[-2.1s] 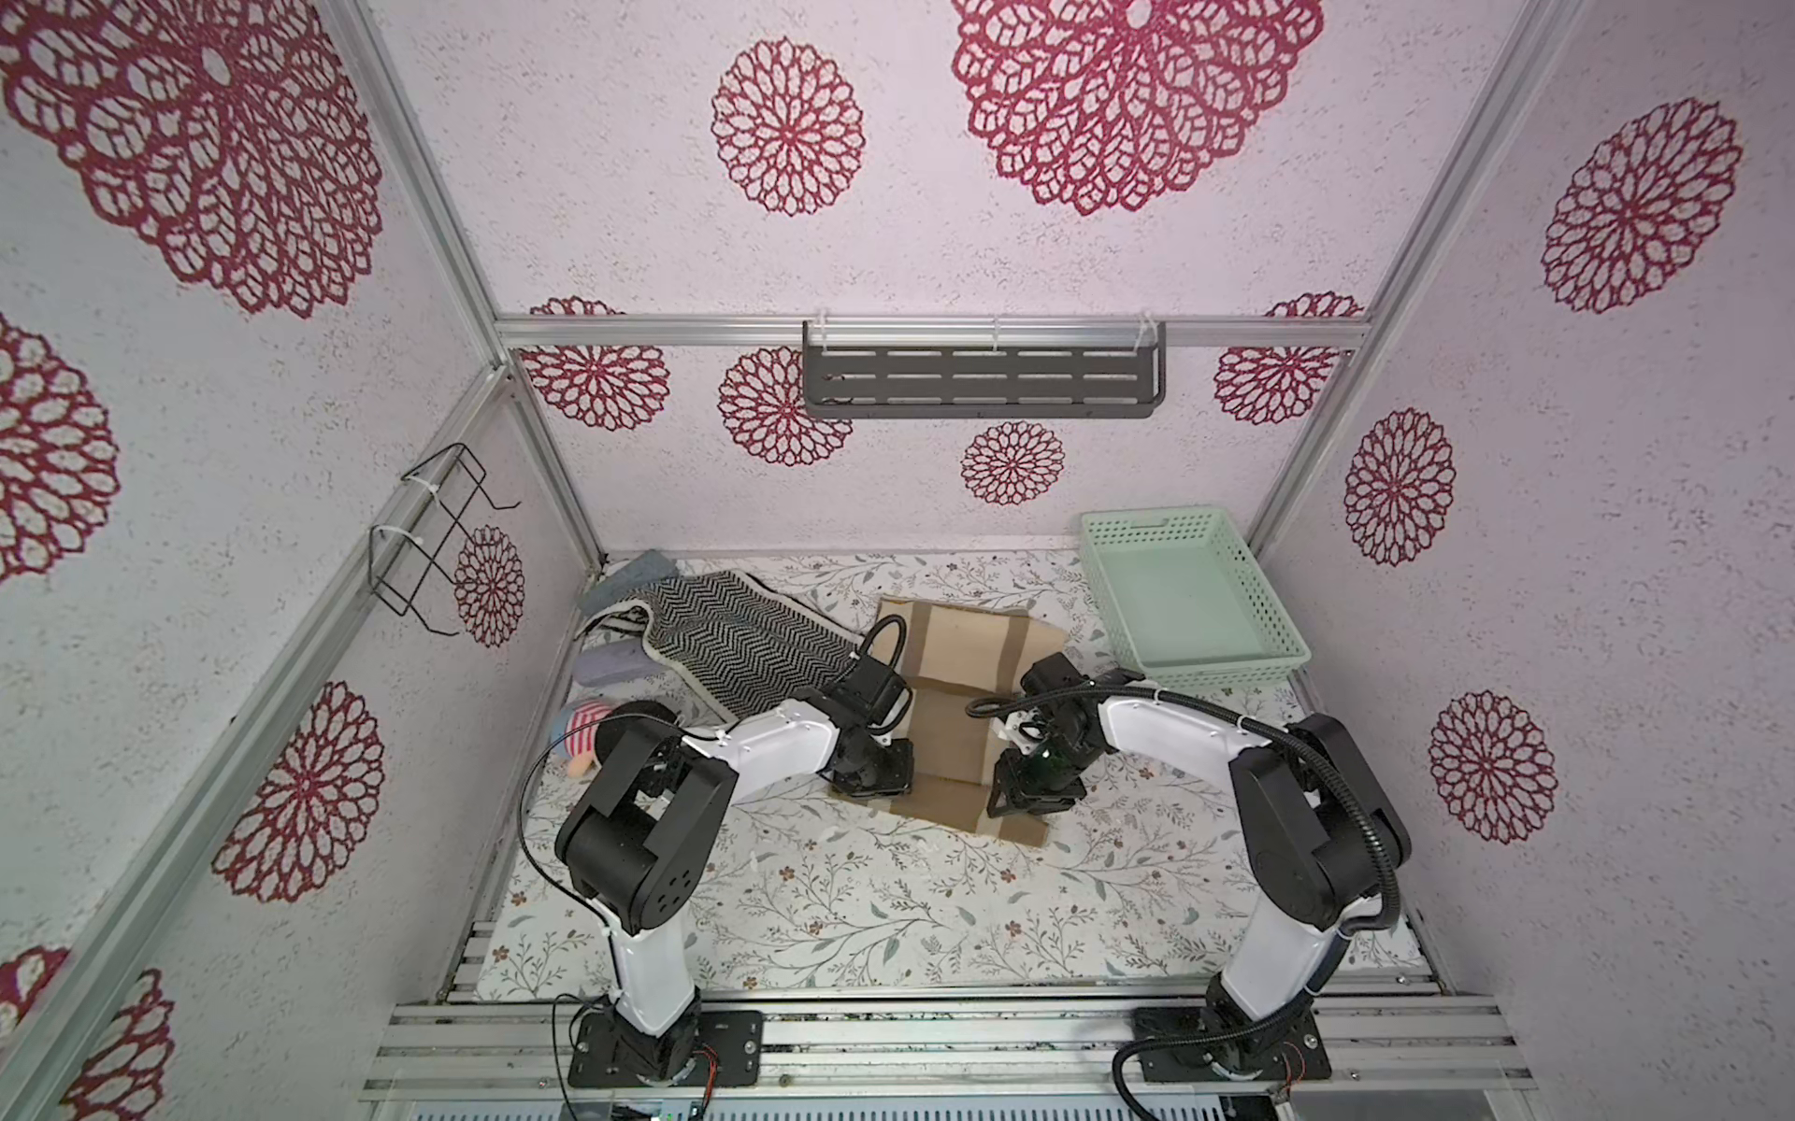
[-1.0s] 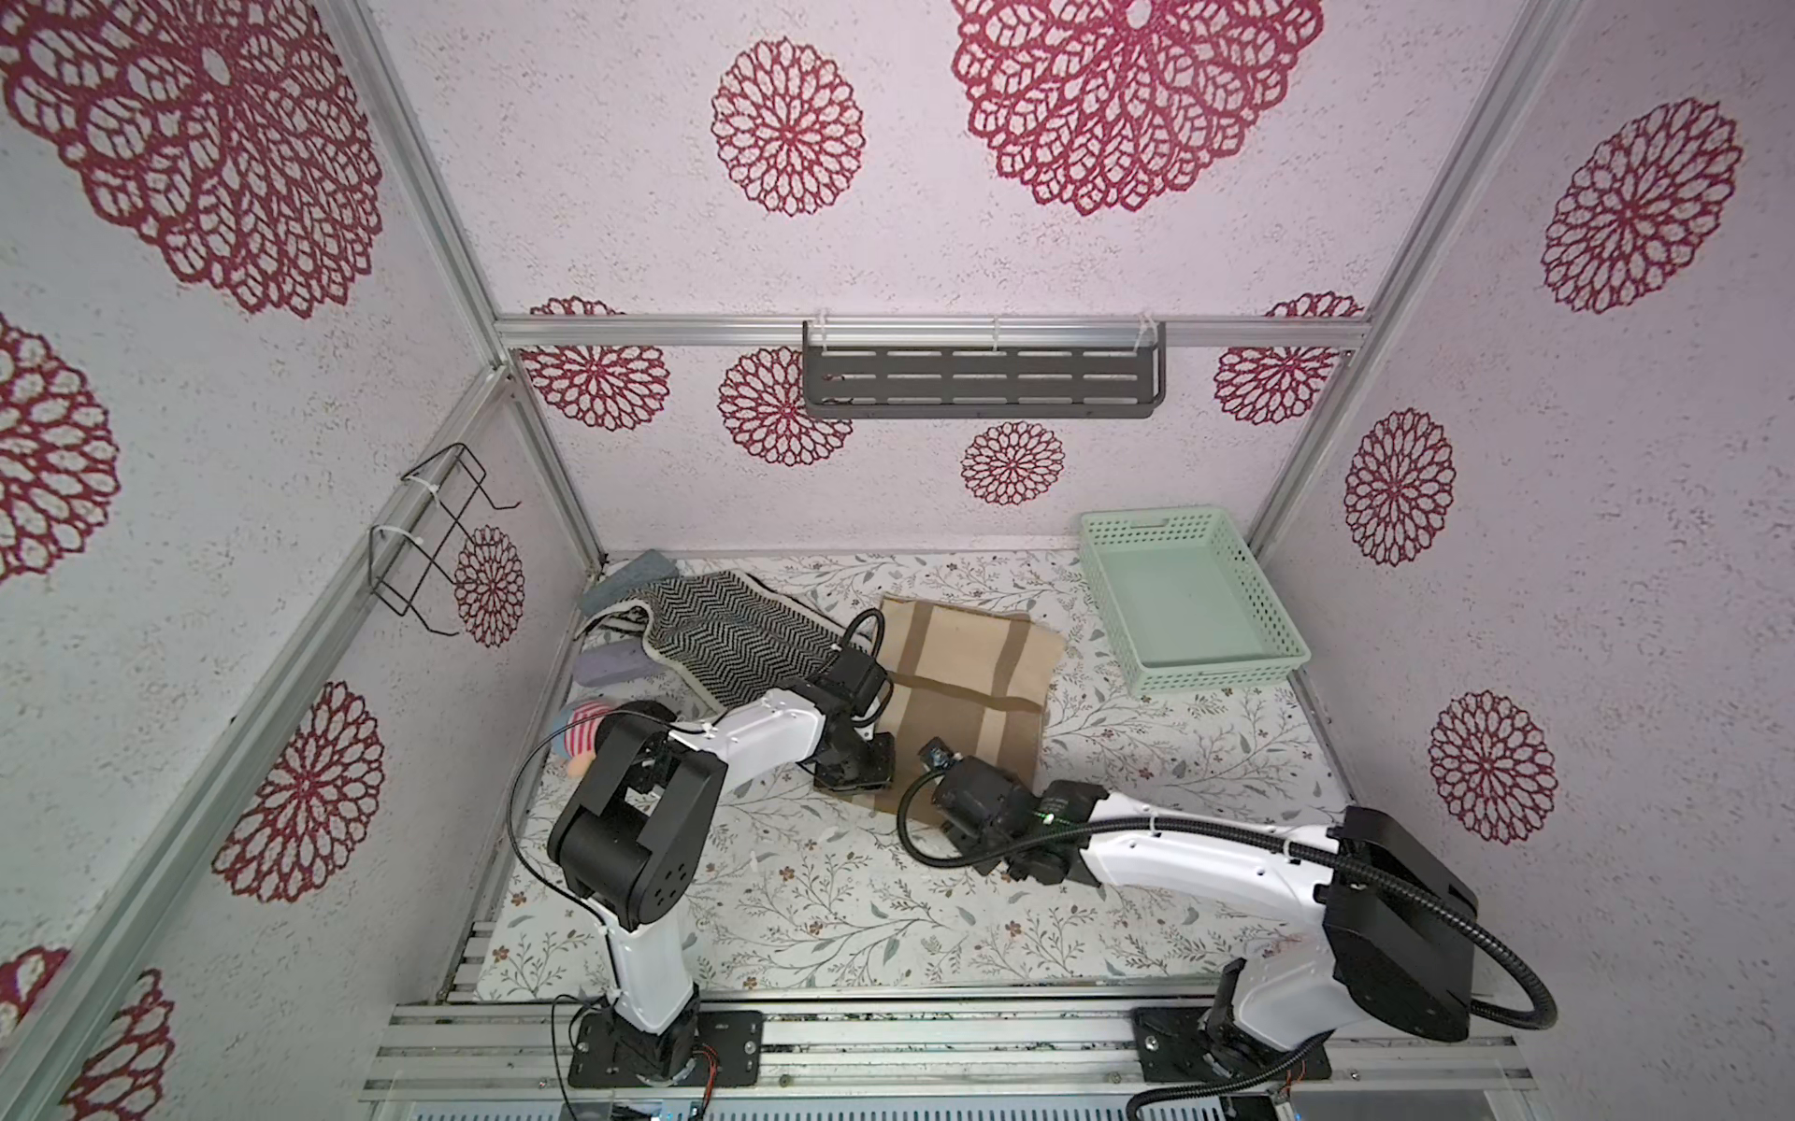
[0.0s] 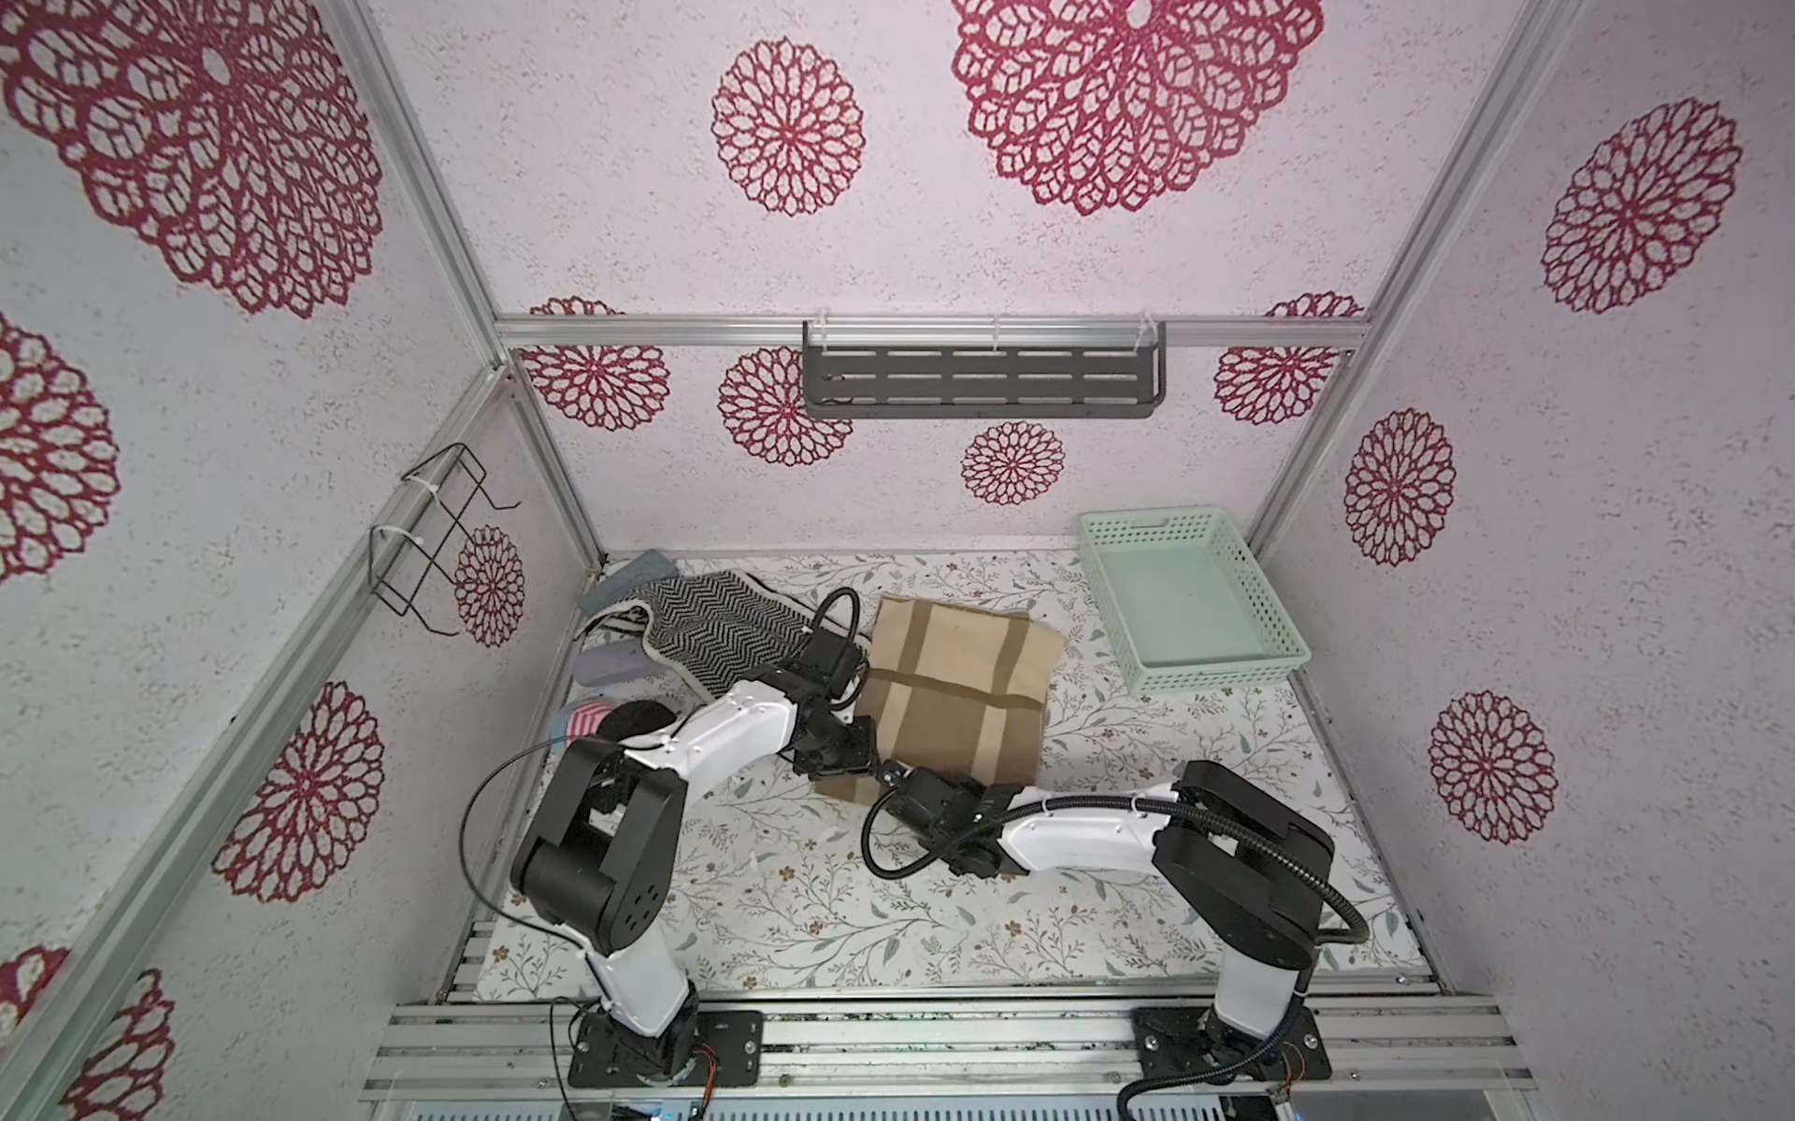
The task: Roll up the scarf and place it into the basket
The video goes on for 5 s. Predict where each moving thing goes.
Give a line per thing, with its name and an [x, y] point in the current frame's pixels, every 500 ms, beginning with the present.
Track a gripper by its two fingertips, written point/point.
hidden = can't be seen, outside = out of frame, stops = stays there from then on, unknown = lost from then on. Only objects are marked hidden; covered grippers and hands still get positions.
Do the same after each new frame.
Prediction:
robot's left gripper: [851, 772]/[879, 768] [790, 772]/[845, 765] [835, 778]/[871, 776] [874, 756]/[899, 755] [866, 746]/[881, 742] [865, 740]/[876, 736] [866, 741]/[877, 736] [866, 741]/[877, 737] [853, 733]/[882, 723] [827, 717]/[864, 705] [883, 732]/[906, 728]
robot's right gripper: [954, 806]/[956, 804] [917, 827]/[919, 826] [926, 804]/[929, 805] [932, 791]/[935, 792] [937, 778]/[954, 783] [974, 798]/[995, 800] [961, 797]/[993, 781] [933, 826]/[968, 787] [943, 793]/[945, 791] [921, 818]/[925, 818] [932, 795]/[936, 796]

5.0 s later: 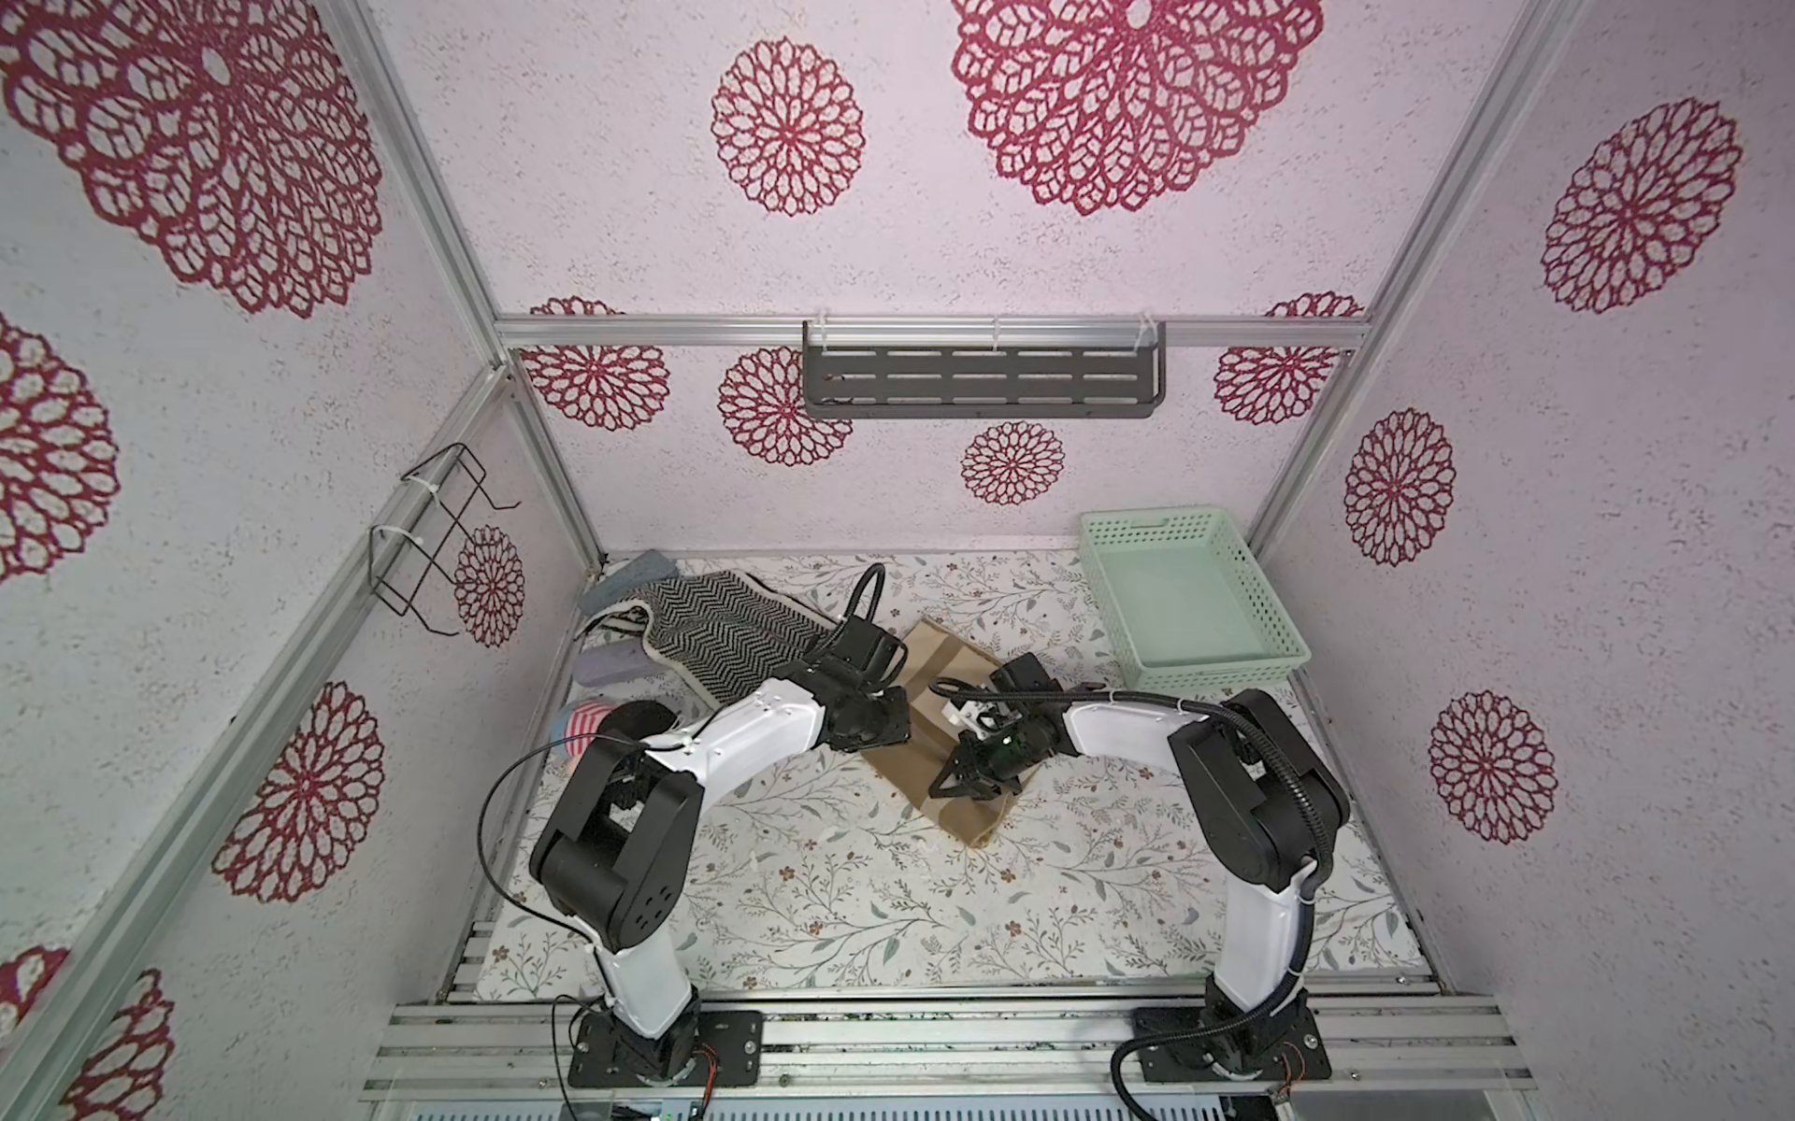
robot's left gripper: [883, 731]/[906, 727] [884, 716]/[894, 714] [887, 718]/[896, 715] [889, 718]/[899, 715] [882, 706]/[904, 700] [852, 662]/[883, 653] [886, 700]/[911, 695] [901, 701]/[915, 699] stops
robot's right gripper: [932, 793]/[937, 795] [950, 773]/[972, 779] [930, 781]/[972, 758] [936, 818]/[971, 776] [959, 792]/[976, 771] [929, 806]/[934, 803] [941, 804]/[945, 804] [953, 788]/[965, 793] [976, 761]/[1005, 764] [919, 794]/[956, 767] [947, 818]/[984, 782]

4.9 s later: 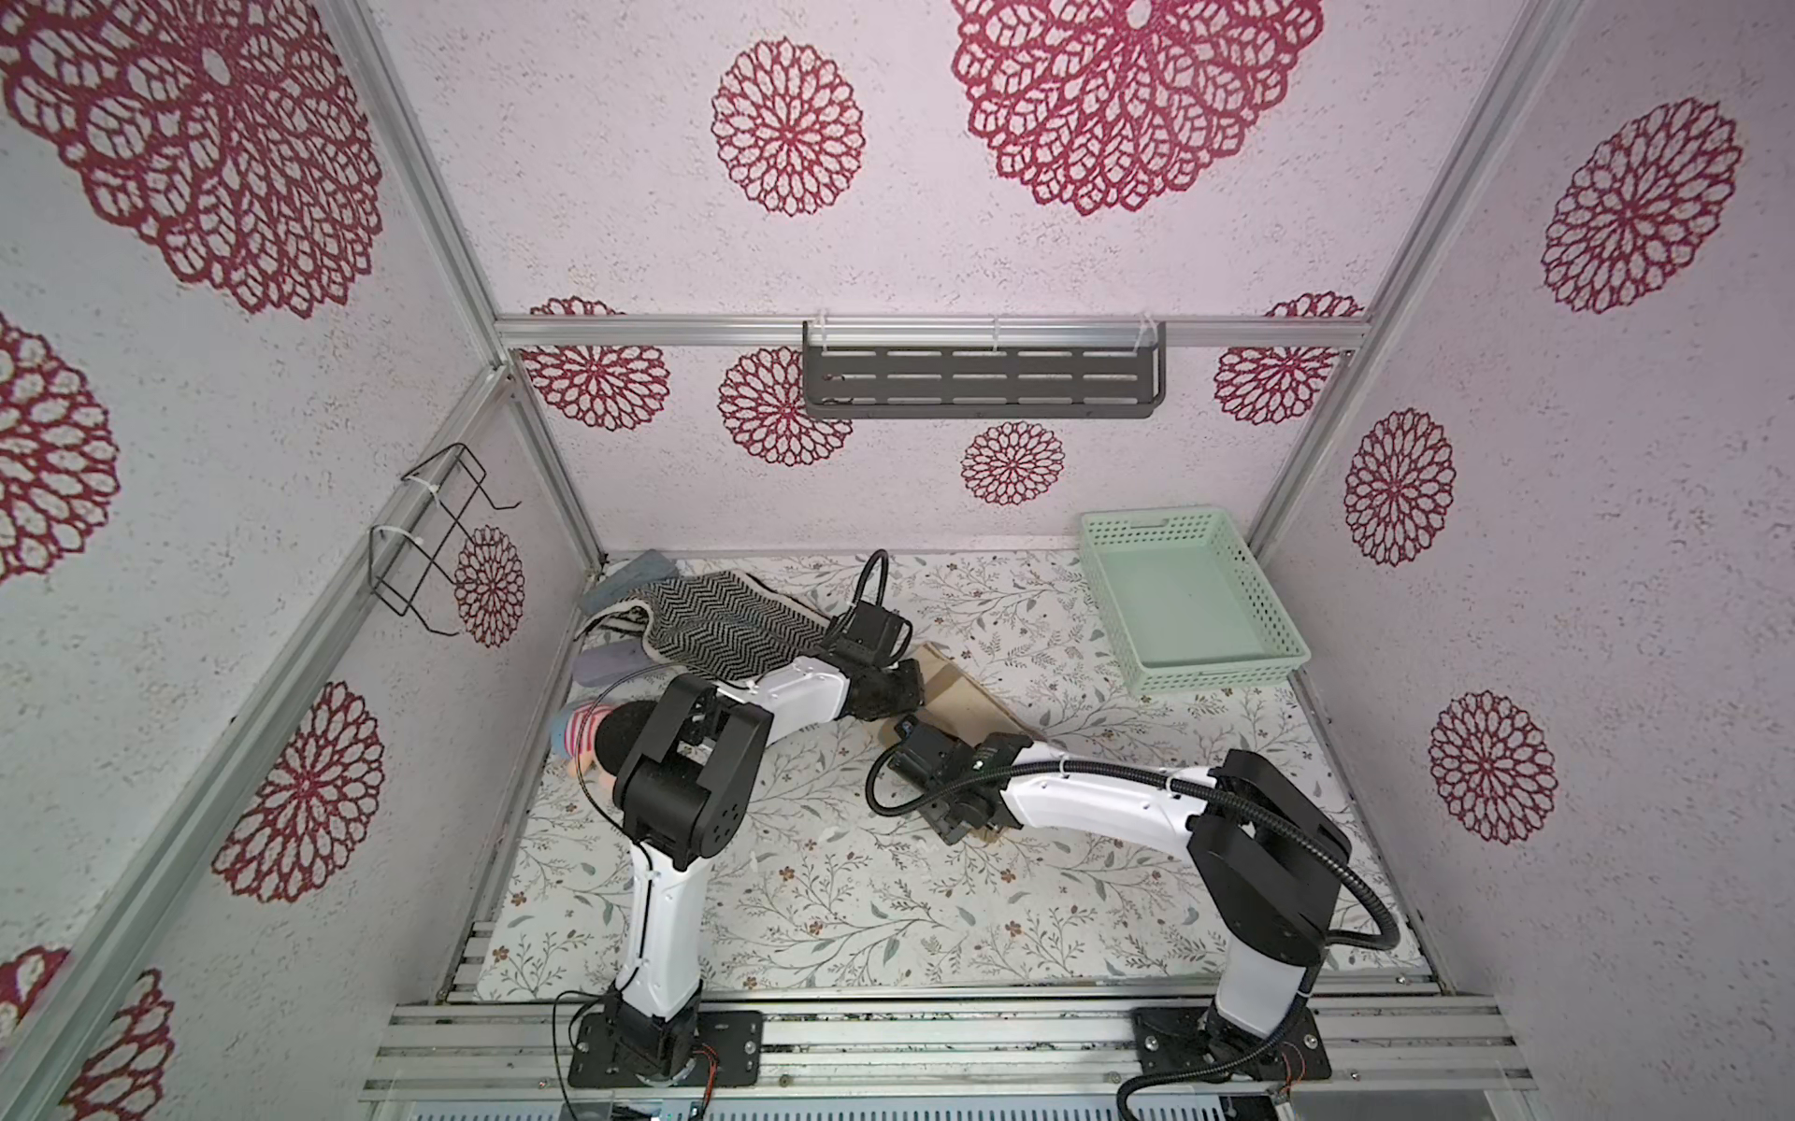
brown plaid scarf: [962, 737] [959, 734] [951, 759] [948, 776] [953, 774] [958, 771] [961, 769] [960, 768] [953, 772] [937, 743] [1027, 639]
robot's left gripper: [910, 697]/[920, 695] [904, 694]/[928, 688] [856, 662]/[887, 652] [896, 700]/[913, 696] [901, 715]/[917, 712] [924, 706]/[936, 704] [936, 705]/[947, 703] [933, 706]/[944, 704] [921, 707]/[935, 704] [815, 622]/[877, 599] [774, 640]/[839, 615]
robot's right gripper: [943, 811]/[981, 776] [953, 812]/[978, 787] [918, 827]/[928, 823] [946, 810]/[956, 812] [961, 801]/[979, 809] [976, 786]/[1011, 794] [961, 744]/[1014, 751] [958, 763]/[1001, 768] [958, 777]/[963, 778] [953, 759]/[959, 761] [1035, 650]/[1040, 652]

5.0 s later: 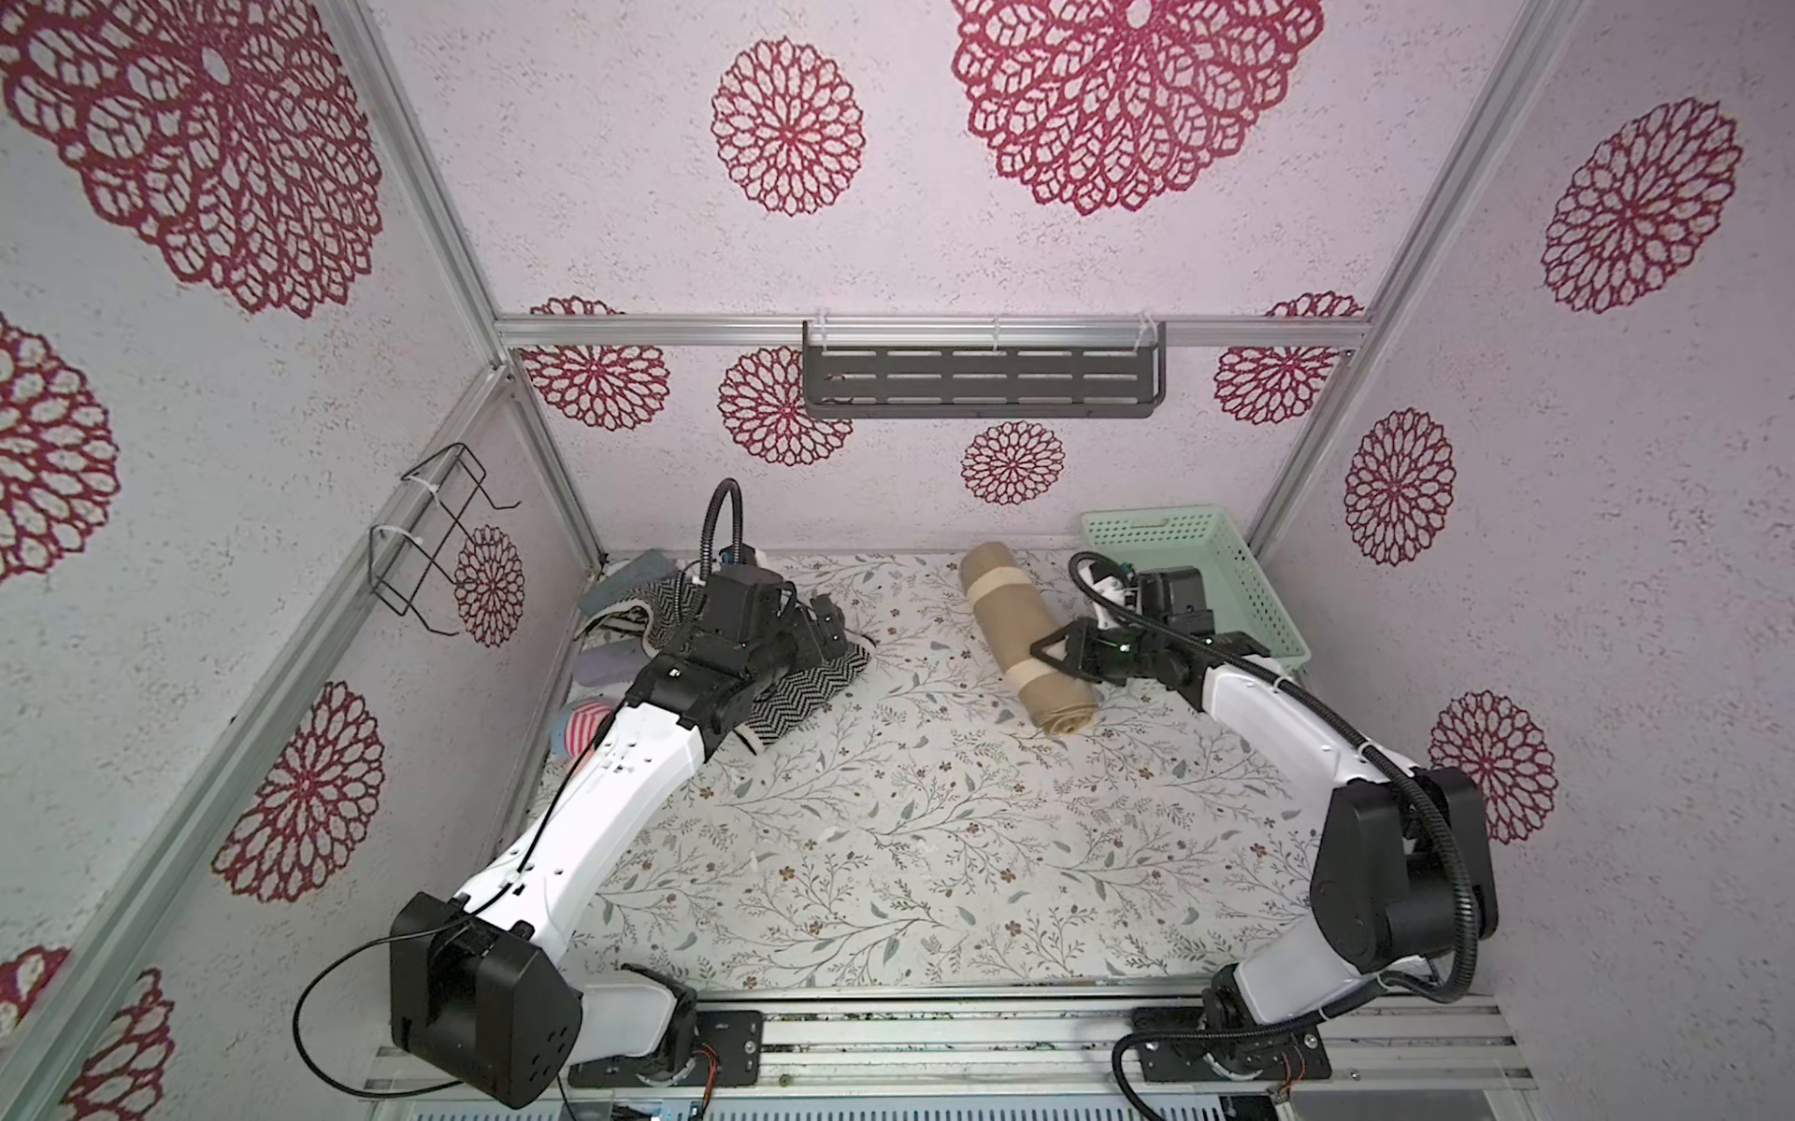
brown plaid scarf: [1027, 639] [1175, 569] [1163, 571] [1146, 580] [1125, 594] stops
black and white zigzag scarf: [740, 647] [740, 647] [740, 647] [740, 647] [740, 647] [740, 647] [740, 647] [773, 663] [825, 682] [883, 709] [883, 709]
robot's left gripper: [774, 640]/[839, 615] [778, 644]/[841, 618] [786, 654]/[847, 626] [781, 655]/[841, 626] [783, 665]/[842, 635] [775, 668]/[835, 639] [740, 679]/[808, 665] [786, 710]/[835, 705] [972, 726]/[1009, 725] [871, 703]/[923, 695] [731, 741]/[792, 718]
robot's right gripper: [1035, 650]/[1040, 652] [1178, 588]/[1184, 590] [1175, 577]/[1180, 579] [1144, 604]/[1147, 607] [1128, 622]/[1133, 626] [1130, 613]/[1154, 629] [1162, 601]/[1222, 623] [1148, 624]/[1217, 648] [1143, 671]/[1211, 698] [1090, 721]/[1156, 745] [1079, 721]/[1143, 745]

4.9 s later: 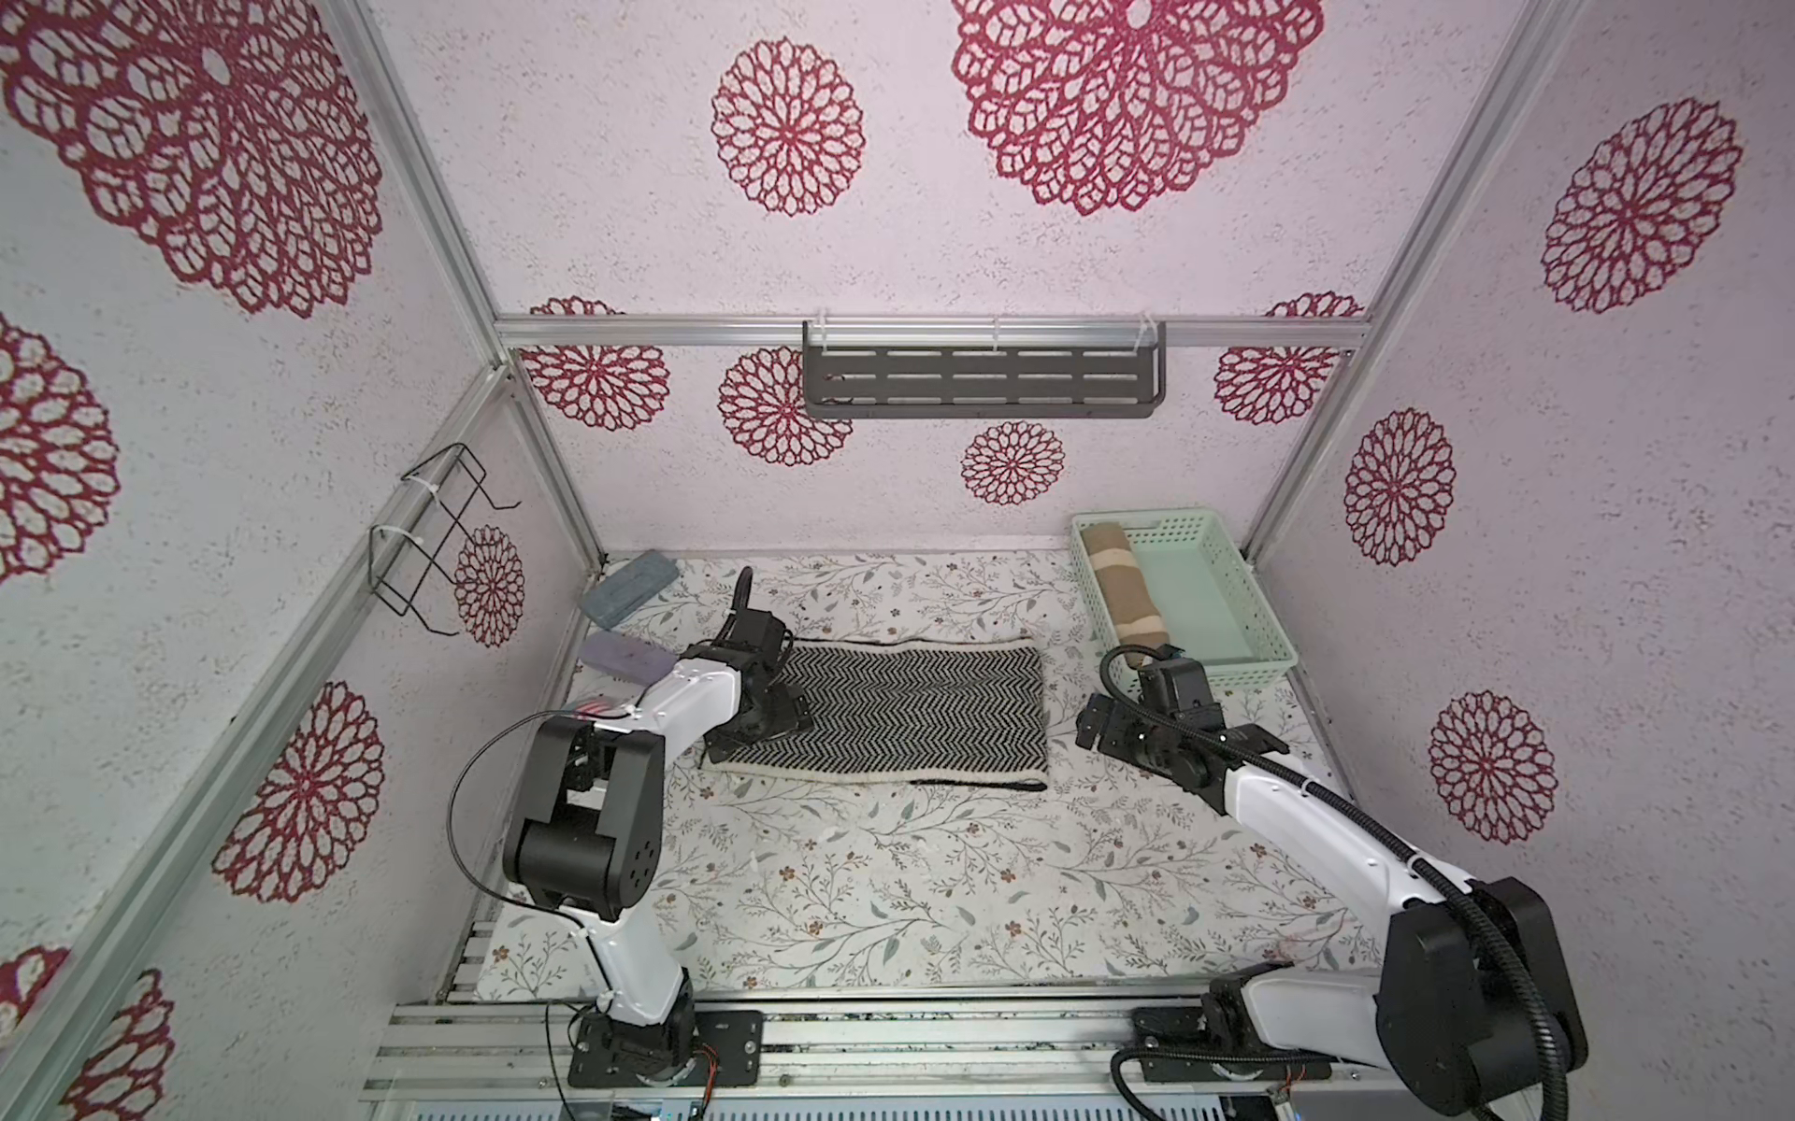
black and white zigzag scarf: [883, 709] [883, 709] [883, 709] [874, 677] [840, 629] [894, 670] [968, 730] [971, 740] [948, 736] [937, 733] [931, 733]
robot's left gripper: [734, 748]/[796, 725] [700, 723]/[758, 696] [752, 707]/[752, 707] [755, 590]/[756, 589] [748, 434]/[749, 433] [1014, 582]/[1015, 582] [1172, 686]/[1173, 686] [1049, 684]/[1051, 684] [948, 661]/[949, 661] [915, 655]/[916, 655] [872, 680]/[874, 679]
robot's right gripper: [1080, 720]/[1144, 744] [1082, 721]/[1146, 745] [1080, 722]/[1144, 746] [1062, 732]/[1122, 753] [1054, 706]/[1114, 726] [1136, 703]/[1208, 733] [1221, 733]/[1302, 775] [1174, 720]/[1250, 750] [1128, 701]/[1201, 721] [1108, 699]/[1179, 716] [1080, 709]/[1149, 722]

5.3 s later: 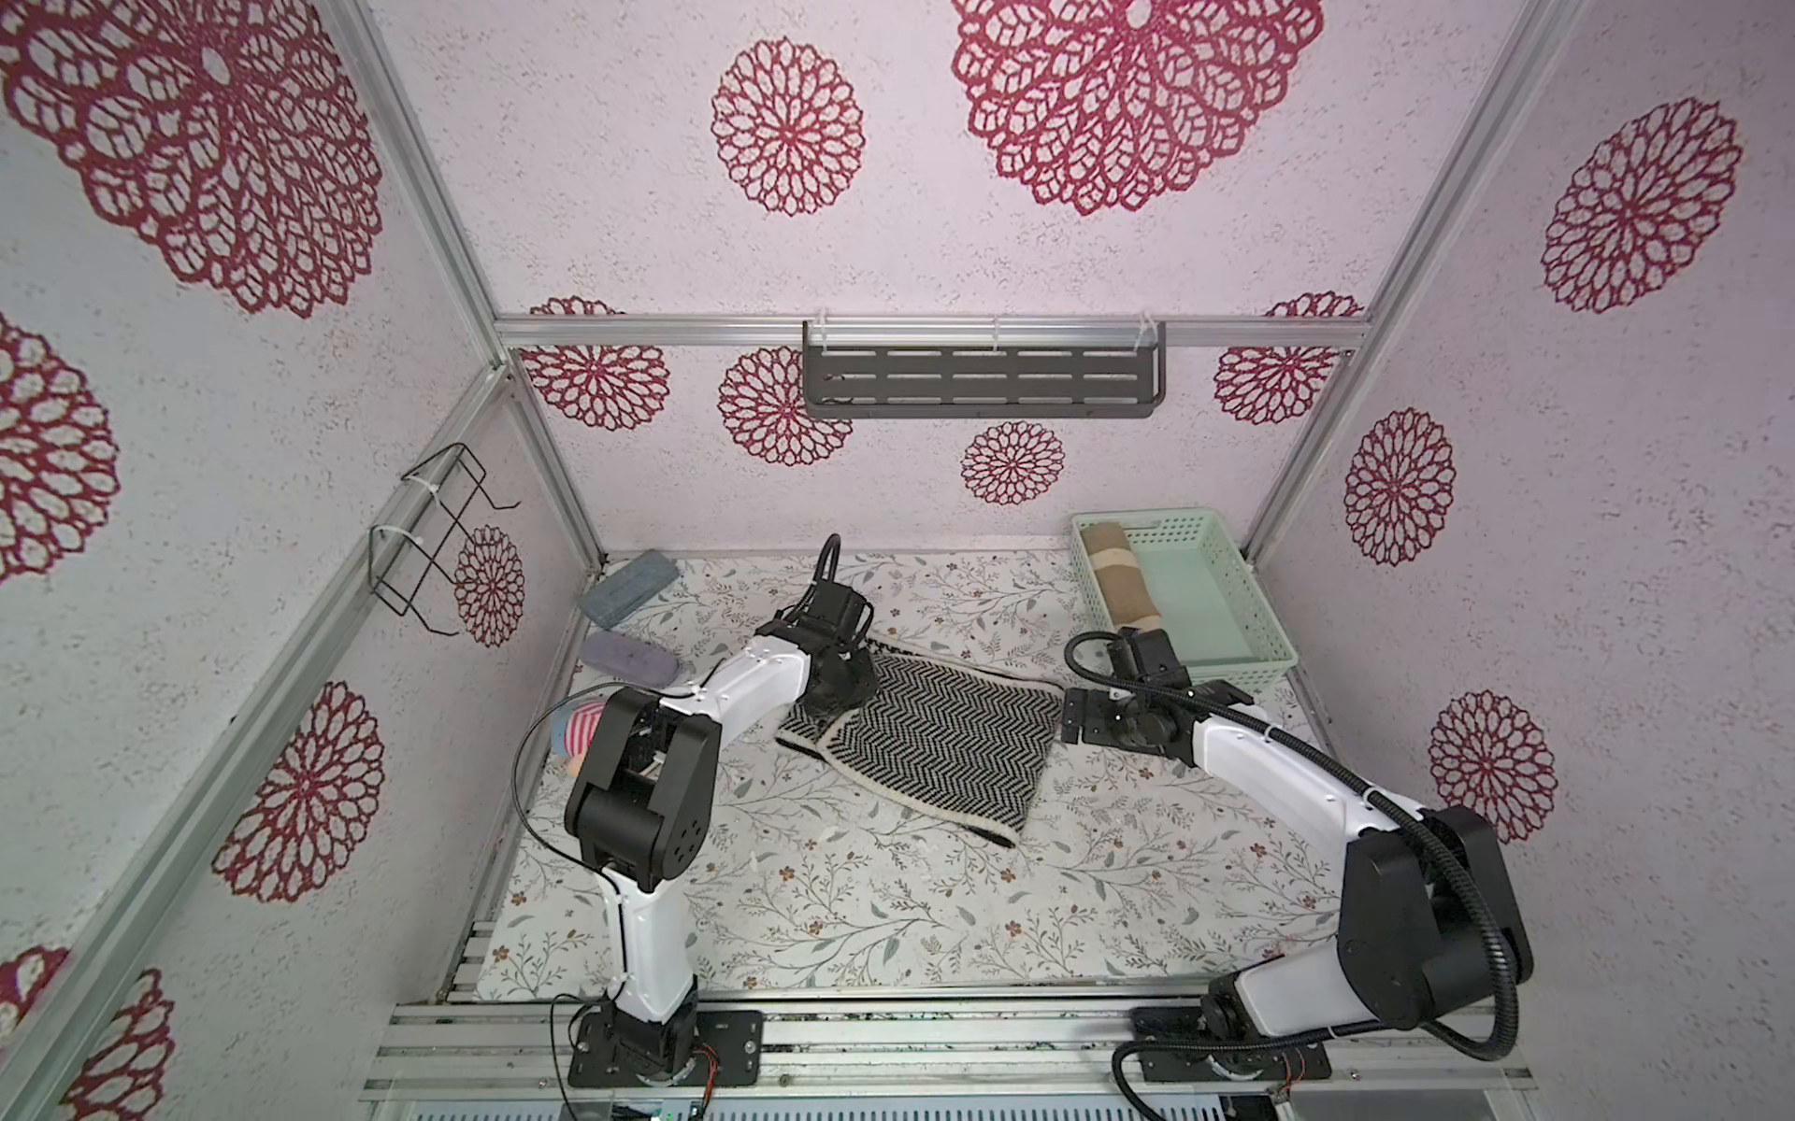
black and white zigzag scarf: [928, 734] [927, 733] [926, 732] [926, 731] [926, 731] [926, 731] [926, 731] [923, 731] [889, 720] stops
robot's left gripper: [859, 697]/[860, 697] [857, 697]/[858, 697] [860, 669]/[862, 669] [815, 700]/[856, 687] [823, 731]/[863, 717] [781, 712]/[818, 704] [831, 690]/[867, 685] [838, 715]/[861, 709] [839, 652]/[862, 641] [824, 685]/[858, 674] [814, 818]/[856, 810]
robot's right gripper: [1063, 720]/[1131, 730] [1052, 710]/[1120, 718] [1053, 709]/[1120, 717] [1046, 712]/[1114, 719] [1043, 719]/[1110, 727] [1039, 731]/[1105, 739] [1026, 707]/[1086, 714] [1038, 720]/[1081, 723] [966, 794]/[1018, 797] [953, 768]/[1014, 767] [960, 790]/[1011, 786]

